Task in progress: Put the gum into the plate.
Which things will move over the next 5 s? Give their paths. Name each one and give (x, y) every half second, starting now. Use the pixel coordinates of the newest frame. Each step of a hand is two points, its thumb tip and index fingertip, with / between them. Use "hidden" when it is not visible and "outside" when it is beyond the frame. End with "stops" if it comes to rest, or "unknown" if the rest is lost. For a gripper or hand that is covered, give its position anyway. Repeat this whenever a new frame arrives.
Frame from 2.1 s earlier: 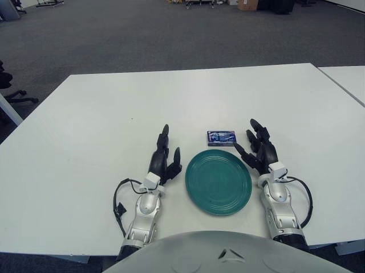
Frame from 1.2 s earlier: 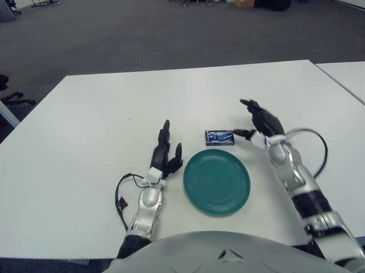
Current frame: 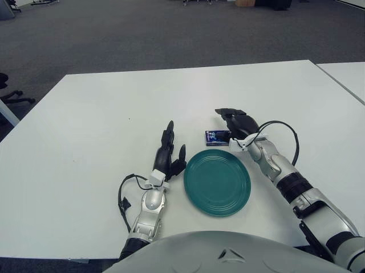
blue gum pack: (220, 138) (220, 140) (221, 143) (222, 146) stops
right robot hand: (216, 135)/(215, 110) (217, 139)/(215, 113) (217, 142)/(215, 116) (218, 145)/(214, 118) (218, 147)/(214, 121) (218, 148)/(214, 121) (218, 148)/(214, 119) (219, 149)/(214, 120) (219, 151)/(214, 123) (219, 152)/(215, 124) (220, 152)/(216, 125)

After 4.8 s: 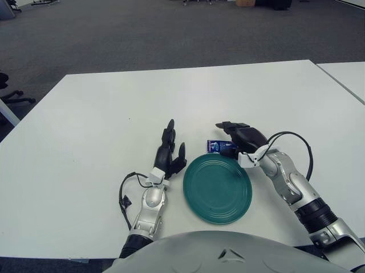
right robot hand: (220, 152)/(216, 125) (222, 152)/(217, 126) (225, 152)/(220, 126) (228, 150)/(224, 124) (231, 147)/(226, 122) (231, 148)/(226, 122) (233, 150)/(226, 123) (237, 151)/(229, 122) (241, 154)/(233, 125) (241, 155)/(233, 126) (241, 158)/(233, 130)

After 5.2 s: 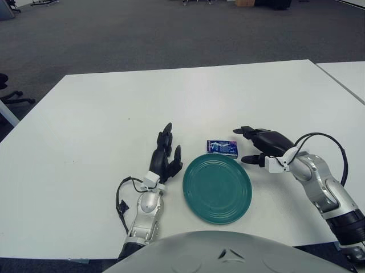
left robot hand: (179, 146)/(171, 123) (179, 146)/(171, 124) (179, 147)/(171, 124) (179, 147)/(171, 125) (180, 147)/(171, 125) (181, 148)/(172, 124) (184, 148)/(175, 124) stops
right robot hand: (241, 160)/(233, 131) (241, 162)/(233, 133) (240, 163)/(232, 135) (239, 162)/(231, 134) (238, 161)/(231, 133) (237, 160)/(229, 133) (236, 160)/(226, 134) (237, 162)/(226, 135) (236, 163)/(225, 136) (234, 162)/(223, 136) (230, 160)/(221, 134)

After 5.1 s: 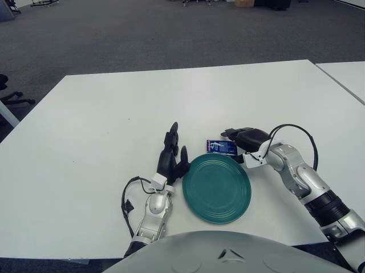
blue gum pack: (222, 148) (221, 147) (220, 146) (219, 146) (219, 145) (217, 147) (216, 150) (220, 133) (219, 114) (217, 117) (216, 133)
green plate: (217, 188) (216, 188) (214, 188) (214, 188) (213, 189) (214, 193) (215, 197) stops
left robot hand: (184, 146)/(176, 122) (182, 145)/(175, 122) (177, 144)/(172, 123) (176, 144)/(172, 123) (175, 144)/(171, 123) (173, 144)/(169, 123) (170, 144)/(166, 123) (167, 143)/(165, 123) (164, 142)/(162, 122) stops
right robot hand: (230, 159)/(221, 134) (226, 158)/(218, 133) (221, 156)/(216, 132) (221, 155)/(216, 134) (220, 155)/(216, 136) (219, 157)/(214, 139) (219, 159)/(213, 142) (222, 142)/(217, 126) (221, 124)/(215, 105) (220, 128)/(212, 107) (221, 143)/(211, 123)

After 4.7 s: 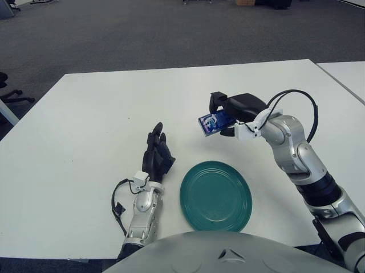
blue gum pack: (217, 122) (216, 140) (215, 159) (213, 177) (217, 176) (216, 174) (215, 175) (214, 176) (213, 180) stops
left robot hand: (163, 142)/(161, 123) (162, 143)/(161, 123) (161, 143)/(160, 124) (160, 143)/(160, 124) (156, 143)/(158, 123) (161, 142)/(164, 123) (163, 142)/(165, 123) (163, 142)/(167, 124) (162, 143)/(167, 124) (159, 145)/(163, 126) (156, 148)/(160, 129)
right robot hand: (220, 133)/(213, 113) (221, 150)/(210, 130) (222, 166)/(208, 147) (222, 183)/(205, 164) (225, 184)/(210, 164) (220, 189)/(200, 152) (214, 192)/(197, 150) (207, 183)/(196, 139) (216, 158)/(213, 114) (232, 148)/(233, 111) (240, 153)/(240, 118)

